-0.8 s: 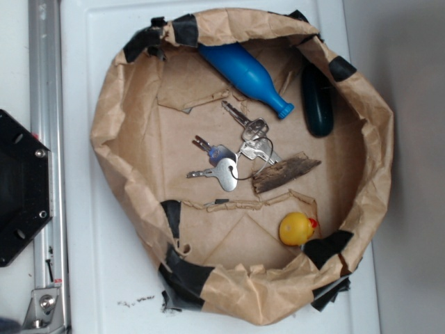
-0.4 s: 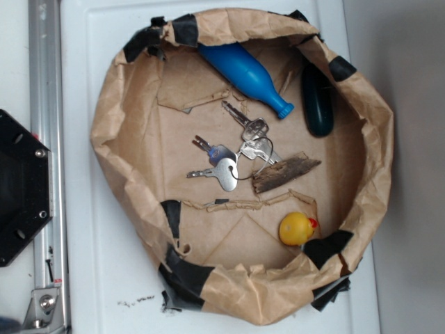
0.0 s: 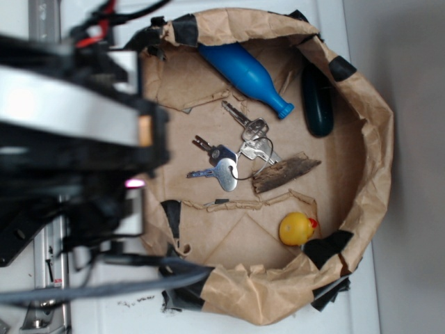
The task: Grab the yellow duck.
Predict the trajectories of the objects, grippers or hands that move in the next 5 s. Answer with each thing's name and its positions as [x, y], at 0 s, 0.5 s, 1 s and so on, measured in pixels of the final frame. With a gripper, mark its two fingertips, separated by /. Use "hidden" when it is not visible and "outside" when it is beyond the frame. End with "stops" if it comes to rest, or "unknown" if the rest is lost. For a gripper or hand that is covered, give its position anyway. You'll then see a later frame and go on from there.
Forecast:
yellow rubber duck: [298, 229] [298, 229] [298, 229] [298, 229] [298, 229] [298, 229] [298, 229] [298, 229] [293, 221] [287, 212] [283, 206]
robot's right gripper: [139, 104]/[135, 198] [279, 94]/[268, 166] [308, 163]/[287, 225] [260, 213]/[237, 279] [265, 222]/[243, 287] [265, 207]/[245, 274] [265, 206]/[245, 273] [288, 197]/[266, 262] [353, 209]/[328, 266] [365, 226]/[338, 282] [336, 209]/[309, 272]

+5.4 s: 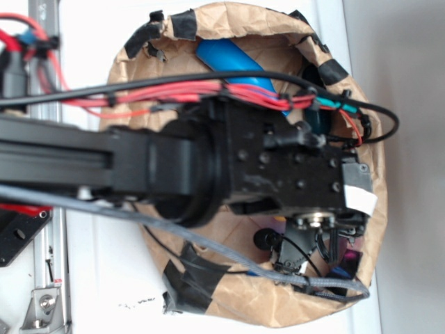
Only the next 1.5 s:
robot's right gripper: [320, 213]/[297, 275] [285, 208]/[267, 267] [284, 214]/[274, 246] [267, 216]/[260, 242]

